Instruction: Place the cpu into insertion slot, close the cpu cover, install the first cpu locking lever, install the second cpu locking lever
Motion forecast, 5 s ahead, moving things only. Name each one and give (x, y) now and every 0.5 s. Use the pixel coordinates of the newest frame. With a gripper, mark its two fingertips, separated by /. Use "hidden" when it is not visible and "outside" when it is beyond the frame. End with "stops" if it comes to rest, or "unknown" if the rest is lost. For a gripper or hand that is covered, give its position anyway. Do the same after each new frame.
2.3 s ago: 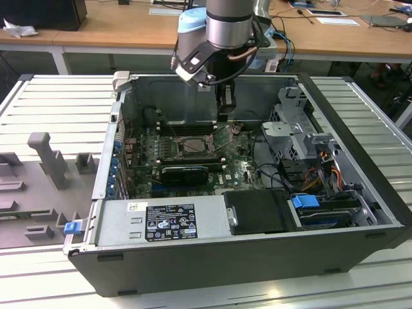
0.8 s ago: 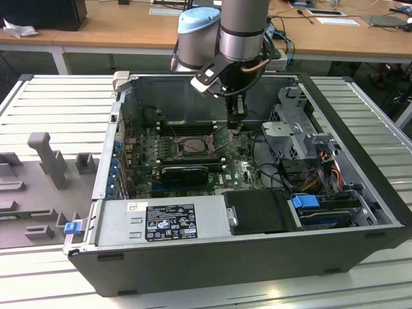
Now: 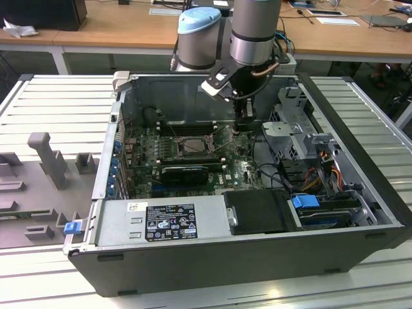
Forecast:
metal CPU socket cover: (222, 136) (221, 136) (219, 135) (216, 134) (209, 134) (202, 137) (196, 142) (195, 144) stops
gripper: (239, 132)/(239, 131) (238, 134)/(238, 134) (235, 134)/(235, 134) (227, 134)/(227, 134) (217, 134)/(217, 134) (207, 137)/(207, 136) (198, 141)/(198, 141) (196, 142)/(196, 141) stops

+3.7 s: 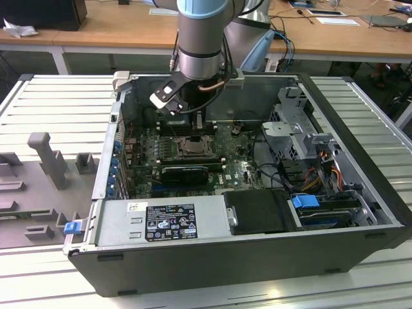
gripper: (195, 142)/(195, 141) (194, 142)/(194, 142) (194, 140)/(194, 140) (194, 139)/(194, 139) (194, 138)/(194, 138) (194, 136)/(194, 136) (194, 134)/(194, 134) (194, 132)/(194, 132) (194, 131)/(194, 131) stops

